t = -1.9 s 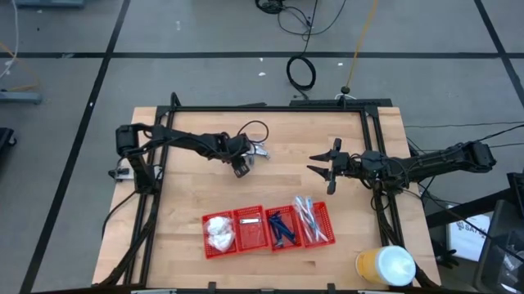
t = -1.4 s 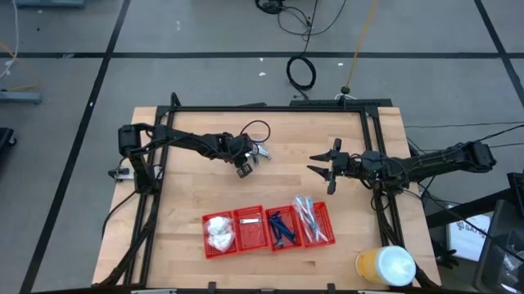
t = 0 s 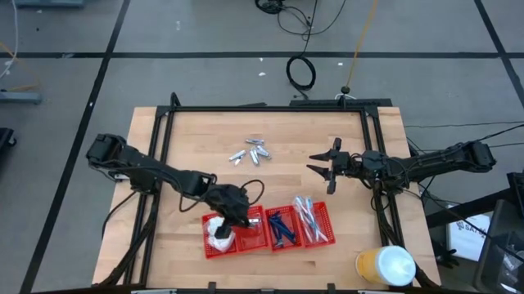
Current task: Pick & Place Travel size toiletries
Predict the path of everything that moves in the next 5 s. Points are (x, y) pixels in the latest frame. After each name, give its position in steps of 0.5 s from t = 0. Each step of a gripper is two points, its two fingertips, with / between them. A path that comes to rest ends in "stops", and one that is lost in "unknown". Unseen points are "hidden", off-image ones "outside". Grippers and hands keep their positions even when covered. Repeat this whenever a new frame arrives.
robot's left gripper: (250, 224)/(249, 226) (253, 222)/(252, 227) (256, 211)/(253, 221) (241, 155)/(245, 163) (235, 148)/(243, 158) (234, 155)/(242, 164) (237, 162)/(239, 164) (239, 162)/(240, 163) (246, 164)/(247, 166) (251, 188)/(251, 189) (249, 209)/(249, 210)

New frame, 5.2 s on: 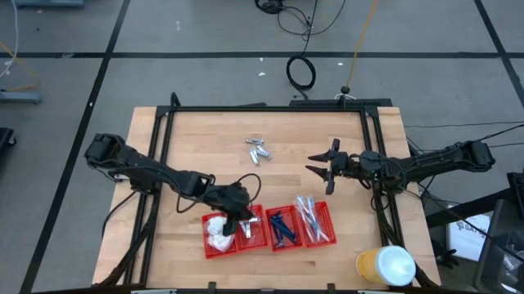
robot's left gripper: (252, 215)/(252, 217) (253, 219)/(253, 221) (254, 212)/(254, 221) (258, 174)/(260, 185) (245, 135)/(250, 143) (252, 133)/(255, 142) (248, 131)/(250, 140) (251, 135)/(252, 144) (250, 137)/(251, 145) (250, 140)/(250, 142) (254, 140)/(254, 142)

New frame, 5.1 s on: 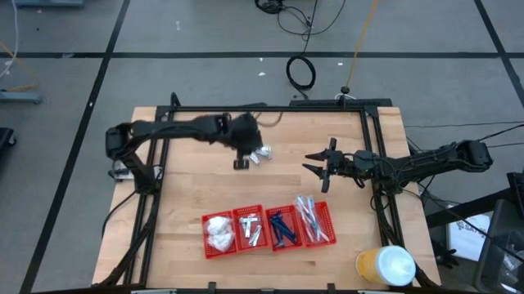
robot's left gripper: (255, 147)/(255, 148) (248, 197)/(248, 199) (247, 222)/(247, 224) (245, 219)/(245, 221) (246, 213)/(246, 221) (252, 170)/(253, 179) (262, 148)/(264, 158) (264, 144)/(265, 155) (263, 153)/(263, 157) (263, 155)/(263, 155) (259, 155)/(260, 162)

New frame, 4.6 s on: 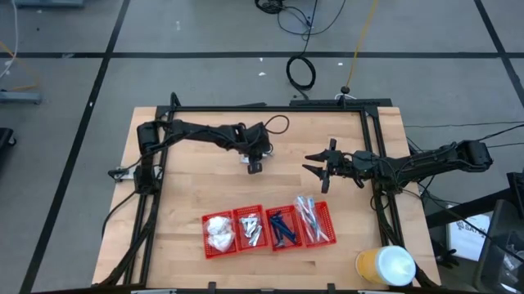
robot's left gripper: (262, 155)/(262, 157) (259, 156)/(260, 163) (260, 162)/(260, 164) (261, 157)/(261, 158) (258, 188)/(258, 190) (257, 220)/(256, 222) (257, 224)/(256, 229) (256, 185)/(256, 193) (247, 159)/(250, 169) (250, 162)/(251, 174) (250, 169)/(250, 176)

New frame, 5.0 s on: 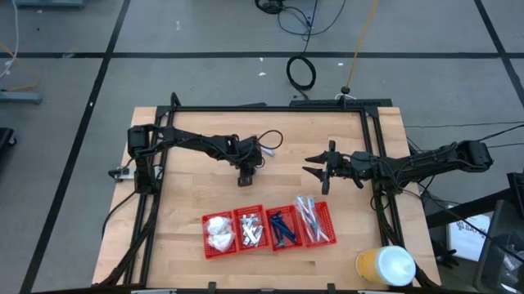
robot's left gripper: (250, 169)/(250, 176) (250, 171)/(250, 172) (253, 184)/(253, 186) (256, 214)/(256, 217) (257, 218)/(257, 223) (261, 192)/(261, 204) (267, 140)/(269, 150) (269, 144)/(269, 154) (267, 144)/(267, 154) (263, 150)/(263, 159) (262, 146)/(262, 156)

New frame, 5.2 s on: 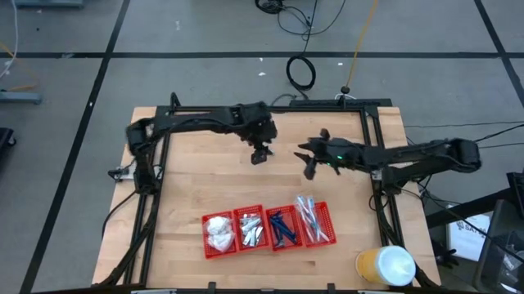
small silver tube: hidden hidden hidden (264, 146) (267, 138) (268, 141) hidden hidden hidden hidden (251, 224)
robot's left gripper: (271, 143)/(272, 153) (254, 131)/(256, 143) (245, 135)/(249, 147) (248, 139)/(251, 150) (250, 127)/(253, 138) (274, 138)/(275, 151) (276, 144)/(276, 147) (260, 166)/(260, 167) (250, 223)/(249, 225) (254, 207)/(252, 220) (234, 176)/(228, 191)
robot's right gripper: (296, 153)/(299, 147) (269, 156)/(273, 148) (268, 159)/(271, 153) (268, 153)/(269, 151) (274, 136)/(274, 134) (271, 146)/(272, 144) (271, 150)/(271, 147) (281, 153)/(285, 141) (287, 150)/(293, 137) (288, 152)/(293, 139) (297, 148)/(301, 133)

